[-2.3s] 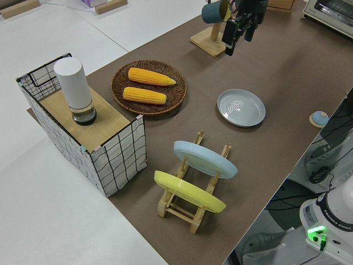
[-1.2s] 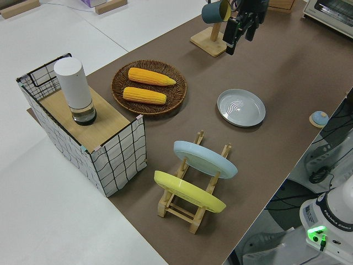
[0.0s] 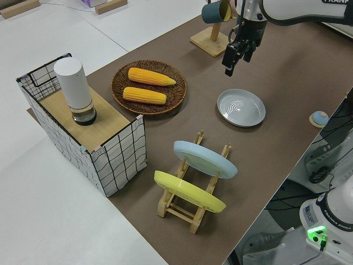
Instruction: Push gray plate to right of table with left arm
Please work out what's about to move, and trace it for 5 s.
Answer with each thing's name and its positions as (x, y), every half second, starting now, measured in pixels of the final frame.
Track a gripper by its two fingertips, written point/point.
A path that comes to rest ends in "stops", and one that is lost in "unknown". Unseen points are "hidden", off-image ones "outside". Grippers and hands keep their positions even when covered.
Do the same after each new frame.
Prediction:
black robot gripper: (228, 75)/(247, 61) (229, 84)/(246, 69) (230, 90)/(246, 75) (231, 96)/(246, 81) (231, 105)/(246, 89) (230, 117)/(244, 100) (229, 124)/(243, 107) (229, 125)/(242, 109) (229, 127)/(241, 111) (230, 125)/(238, 115) (232, 123)/(234, 120)

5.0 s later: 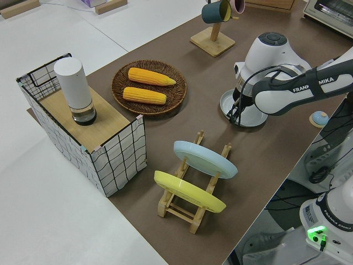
gray plate: (244, 108) (252, 98) (260, 89) (267, 82) (274, 75) (283, 68) (290, 60) (295, 55) (298, 53) stops
black robot gripper: (232, 123)/(234, 120) (241, 113)/(243, 110) (251, 103)/(253, 101) (259, 96)/(260, 94) (267, 89)/(269, 87) (277, 81)/(279, 79) (286, 73)/(288, 71) (292, 68)/(294, 66) (294, 66)/(297, 63) (292, 64)/(296, 58) (288, 63)/(294, 53)

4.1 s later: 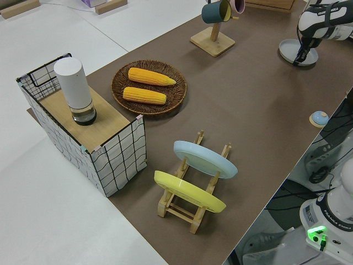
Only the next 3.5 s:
black robot gripper: (295, 65)/(297, 62) (291, 64)/(295, 57) (286, 62)/(294, 51) (279, 61)/(288, 48) (264, 60)/(274, 47) (250, 59)/(262, 46) (236, 59)/(251, 46) (223, 60)/(240, 46)

